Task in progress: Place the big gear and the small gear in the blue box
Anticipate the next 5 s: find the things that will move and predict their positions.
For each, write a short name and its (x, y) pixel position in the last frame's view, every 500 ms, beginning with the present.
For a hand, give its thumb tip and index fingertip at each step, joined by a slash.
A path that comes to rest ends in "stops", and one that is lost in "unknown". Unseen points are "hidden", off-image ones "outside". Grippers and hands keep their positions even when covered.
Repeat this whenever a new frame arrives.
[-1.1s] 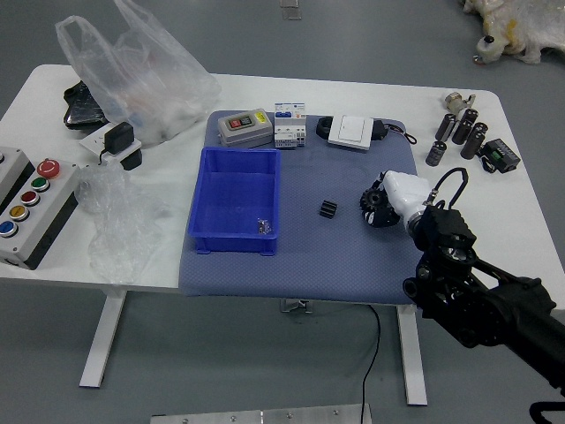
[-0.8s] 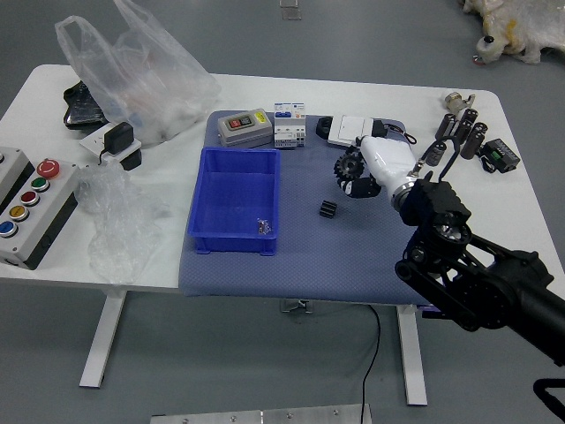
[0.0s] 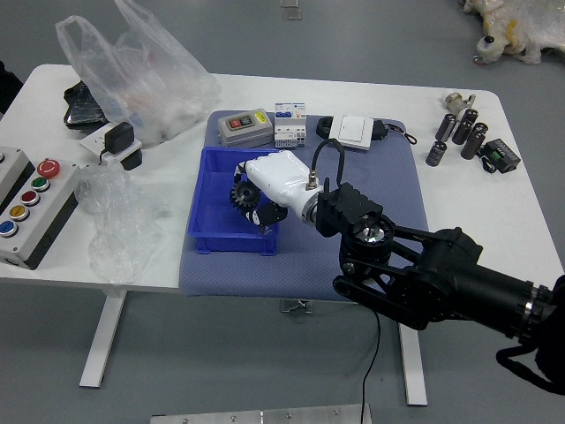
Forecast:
big black gear: (245, 195) (245, 201) (240, 204) (236, 197) (232, 187) (227, 179) stops
small black gear: hidden hidden hidden (328, 209) (328, 209) (328, 209) (323, 196) (314, 173) (268, 186) (238, 218) (225, 233)
small shiny clear scrap: (264, 226) (264, 226) hidden (254, 222) stops
right robot hand: (246, 213)/(237, 179) (250, 217)/(240, 184) (251, 207)/(237, 160) (308, 183)/(309, 133) (327, 205)/(327, 162) (325, 220)/(325, 189) (315, 206)/(319, 185) (304, 182)/(311, 163) (261, 194)/(260, 170) (261, 184)/(261, 142) (335, 152)/(338, 107)

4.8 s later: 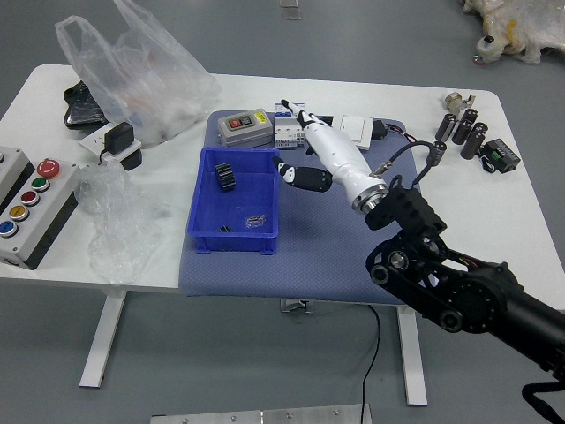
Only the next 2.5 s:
right robot hand: (275, 159)/(283, 102) (424, 141)/(419, 116) (526, 160)/(510, 145) (540, 175)/(522, 161) (546, 176)/(529, 160) (552, 165)/(533, 148)

